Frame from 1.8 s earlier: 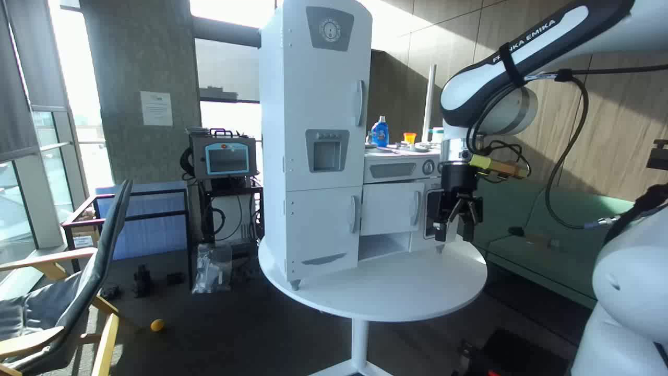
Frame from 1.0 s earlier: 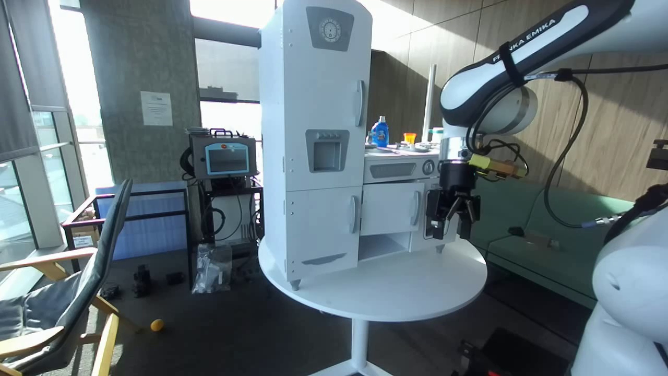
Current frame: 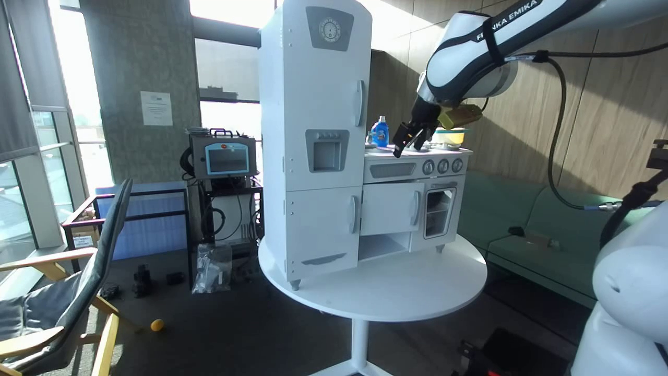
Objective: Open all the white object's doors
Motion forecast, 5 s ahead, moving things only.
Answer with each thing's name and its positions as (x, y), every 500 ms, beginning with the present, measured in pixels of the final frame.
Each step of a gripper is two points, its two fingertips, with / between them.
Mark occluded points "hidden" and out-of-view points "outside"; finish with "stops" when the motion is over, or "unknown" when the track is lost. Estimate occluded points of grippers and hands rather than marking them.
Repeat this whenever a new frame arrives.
gripper: (417, 149)/(398, 157) (400, 115)/(382, 124) (376, 106)/(359, 116) (367, 101)/(349, 113) (367, 99)/(348, 111) (357, 99)/(338, 110) (354, 99)/(335, 109) (386, 99)/(365, 110) (373, 100)/(353, 110) stops

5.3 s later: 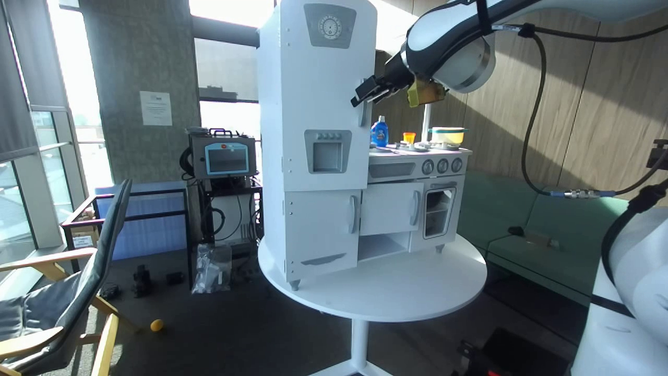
tall white door with ice dispenser: (328, 93) (331, 92) (310, 93) (276, 96) (243, 98) (241, 98) (242, 98) (248, 99) stops
white freezer door with grey trim: (324, 232) (324, 232) (324, 232) (324, 232) (324, 232) (324, 232) (324, 232) (324, 232) (324, 232) (318, 237) (307, 247)
gripper: (372, 101)/(353, 105) (379, 101)/(365, 100) (397, 114)/(386, 118) (403, 133)/(390, 144) (388, 180)/(373, 192) (375, 201)/(358, 213) (367, 191)/(349, 202) (363, 190)/(344, 200) (362, 191)/(344, 202) (366, 193)/(353, 206) (374, 205)/(368, 217)

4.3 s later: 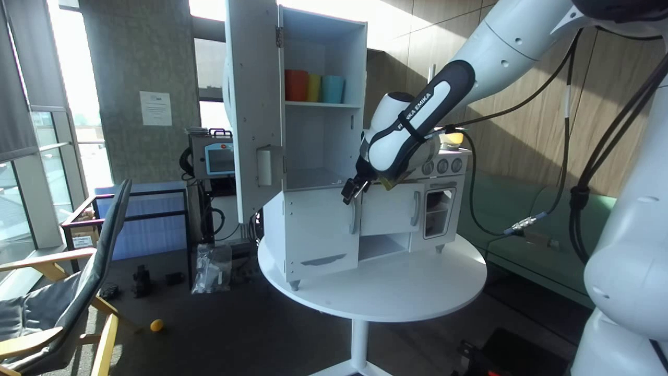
tall white door with ice dispenser: (256, 99) (252, 99) (249, 99) (244, 99) (239, 99) (233, 98) stops
white freezer door with grey trim: (324, 232) (312, 242) (301, 253) (289, 260) (274, 259) (260, 258) (252, 258) stops
small white cabinet door: (392, 208) (392, 208) (392, 208) (392, 208) (392, 208) (392, 208) (392, 208) (392, 208) (391, 211) (387, 218) (384, 225)
gripper: (362, 191)/(346, 203) (372, 197)/(362, 210) (367, 203)/(365, 215) (366, 170)/(358, 183) (400, 161)/(384, 171) (422, 166)/(401, 174) (415, 167)/(394, 175) (418, 174)/(398, 182) (418, 178)/(397, 184) (424, 183)/(402, 190) (406, 189)/(388, 199)

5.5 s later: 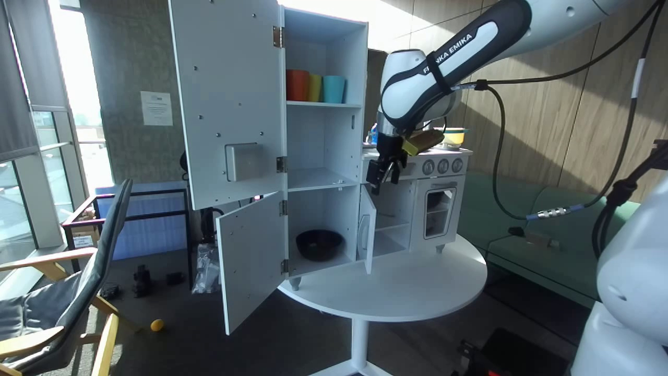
gripper: (394, 183)/(376, 194) (421, 163)/(403, 172) (437, 176)/(422, 186) (450, 183)/(430, 190) (455, 182)/(432, 186) (452, 184)/(426, 185) (461, 184)/(435, 181) (472, 190)/(448, 181) (461, 196)/(440, 185) (462, 197)/(442, 185) (466, 198)/(446, 186)

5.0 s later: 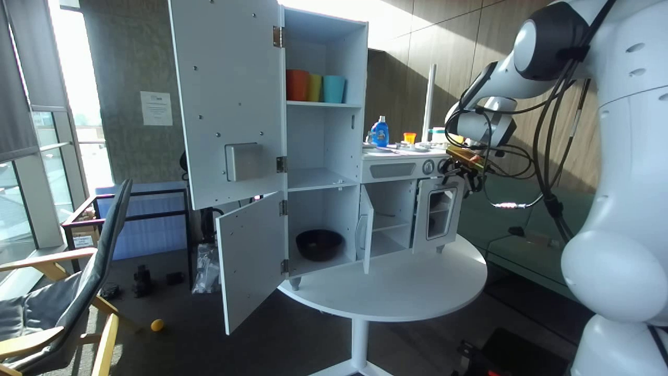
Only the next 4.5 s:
white oven door with window: (438, 214) (442, 215) (451, 218) (453, 219) (454, 220) (456, 220) (464, 221) (480, 221) (485, 221) (485, 221)
gripper: (466, 198)/(446, 186) (473, 198)/(451, 187) (501, 180)/(479, 170) (493, 161)/(469, 153) (464, 175)/(439, 170) (449, 190)/(424, 189) (461, 195)/(437, 197) (487, 194)/(460, 196) (488, 183)/(462, 187) (487, 168)/(462, 172)

